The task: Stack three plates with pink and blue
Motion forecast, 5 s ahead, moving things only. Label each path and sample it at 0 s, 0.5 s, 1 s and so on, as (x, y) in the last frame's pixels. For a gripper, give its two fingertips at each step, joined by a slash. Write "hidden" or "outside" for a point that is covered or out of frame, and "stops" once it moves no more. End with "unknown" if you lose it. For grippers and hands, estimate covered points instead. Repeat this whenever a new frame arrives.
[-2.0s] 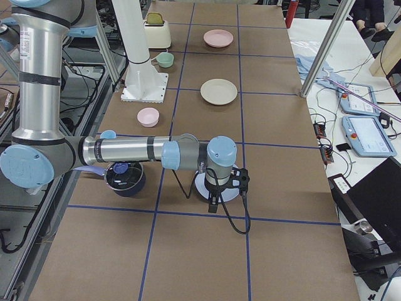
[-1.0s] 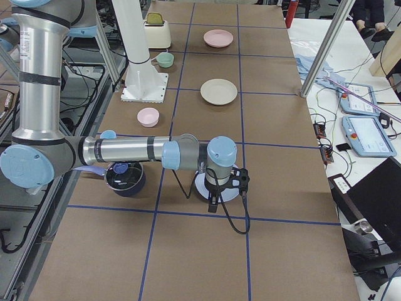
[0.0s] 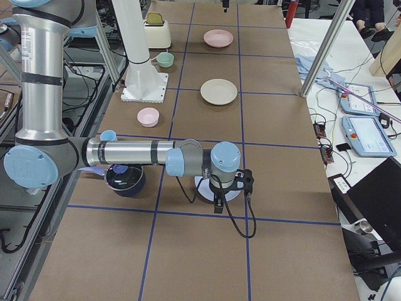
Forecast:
pink plate: (218, 38) (218, 38) (218, 38) (218, 38) (218, 38) (223, 36) (227, 36) (230, 44) (231, 51) (231, 59) (231, 67)
robot's left gripper: (227, 10)/(225, 14) (218, 23)/(218, 26) (217, 29)/(217, 32) (218, 32)/(218, 34) (218, 33)/(218, 33) (218, 30)/(218, 30) (228, 27)/(228, 28) (229, 32)/(229, 32) (225, 46)/(225, 46) (226, 54)/(226, 54) (225, 61)/(225, 61)
robot's right gripper: (218, 187)/(217, 208) (219, 188)/(219, 210) (220, 186)/(219, 208) (222, 184)/(222, 206) (223, 184)/(222, 205) (224, 181)/(223, 203) (225, 176)/(225, 197) (224, 182)/(225, 201) (220, 190)/(221, 209) (216, 195)/(217, 212) (216, 200)/(216, 207)

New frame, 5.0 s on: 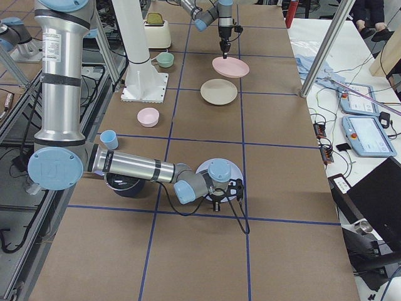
pink plate: (231, 67) (229, 74) (226, 81) (223, 85) (220, 88) (219, 90) (219, 91) (219, 91) hidden hidden hidden
light blue plate: (219, 179) (219, 174) (220, 168) (225, 159) (229, 152) (233, 146) (237, 122) (236, 102) (230, 95) (223, 90) (221, 90)
robot's left gripper: (225, 61)/(225, 61) (223, 69)/(224, 69) (220, 75)/(220, 75) (217, 77)/(217, 77) (214, 78)/(215, 80) (213, 70)/(216, 72) (221, 56)/(222, 59) (229, 43)/(230, 47) (235, 33)/(237, 37) stops
robot's right gripper: (216, 200)/(216, 206) (216, 192)/(216, 193) (224, 180)/(224, 181) (227, 176)/(227, 177) (228, 176)/(228, 177) (234, 165)/(234, 166) (239, 136)/(239, 137) (235, 111)/(235, 112) (225, 103)/(225, 103) (220, 100)/(219, 101) (216, 98)/(216, 98)

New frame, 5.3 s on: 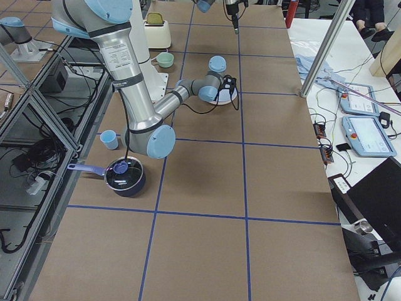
robot's left gripper: (236, 31)/(237, 35) (237, 27)/(236, 32) (240, 7)/(238, 14) outside outside outside outside outside stops
robot's right gripper: (216, 96)/(215, 100) (225, 93)/(221, 106) (229, 110)/(229, 125) (231, 144)/(236, 161) (227, 177)/(233, 199) (221, 187)/(226, 209) (220, 190)/(224, 212) (219, 193)/(221, 216) (217, 193)/(217, 217) (212, 196)/(211, 219) (211, 197)/(210, 220)

